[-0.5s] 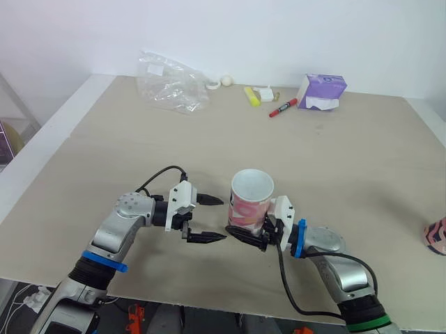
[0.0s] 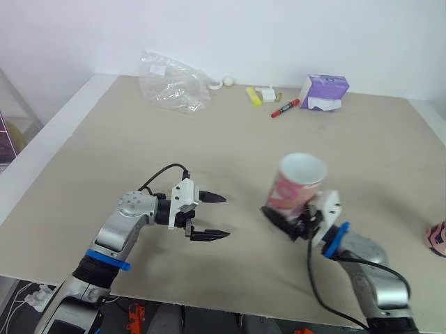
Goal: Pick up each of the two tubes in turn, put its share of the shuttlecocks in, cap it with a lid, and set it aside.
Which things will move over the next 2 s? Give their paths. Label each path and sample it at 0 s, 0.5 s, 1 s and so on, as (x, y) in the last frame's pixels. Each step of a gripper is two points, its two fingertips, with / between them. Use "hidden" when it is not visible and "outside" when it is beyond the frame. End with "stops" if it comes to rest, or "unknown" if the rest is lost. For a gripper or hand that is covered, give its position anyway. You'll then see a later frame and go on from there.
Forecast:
pink patterned tube with white lid: (295, 187) (412, 175) (410, 180) (408, 185) (406, 190)
left gripper: (226, 200)/(231, 234) (233, 202)/(236, 237) (235, 196)/(239, 231) (236, 190)/(242, 225) (238, 184)/(245, 219)
right gripper: (261, 208)/(280, 186) (364, 185)/(397, 177) (362, 189)/(395, 181) (360, 193)/(393, 185) (358, 197)/(390, 189)

